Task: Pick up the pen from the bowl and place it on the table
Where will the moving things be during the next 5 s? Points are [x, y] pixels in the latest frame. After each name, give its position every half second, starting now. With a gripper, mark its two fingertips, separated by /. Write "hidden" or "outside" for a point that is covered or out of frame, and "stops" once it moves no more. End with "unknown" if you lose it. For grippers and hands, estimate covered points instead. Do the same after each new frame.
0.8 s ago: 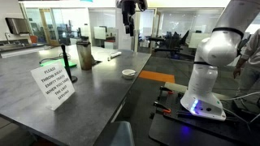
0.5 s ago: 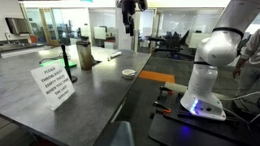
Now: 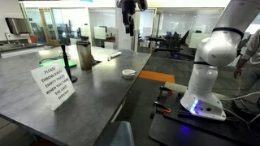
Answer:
gripper: [131, 36]/[128, 33] [131, 36]/[126, 34] [133, 41]/[128, 42] [133, 54]/[128, 56] [133, 62]/[129, 64] [133, 66]/[129, 69] [133, 69]/[130, 71] [133, 71]/[130, 73] [131, 72]/[129, 74] [132, 74]/[130, 75] [131, 74]/[130, 75]

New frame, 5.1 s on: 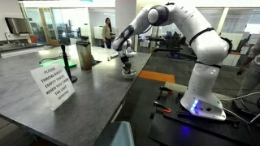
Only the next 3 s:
dark blue pen: [131, 73] [130, 63] [113, 62] [110, 70] [107, 77] [106, 81] [106, 83]
gripper: [130, 73]/[130, 74] [130, 64]/[129, 64] [112, 63]/[111, 63] [107, 72]/[106, 72] [108, 75]/[106, 75] [110, 63]/[103, 64] unknown

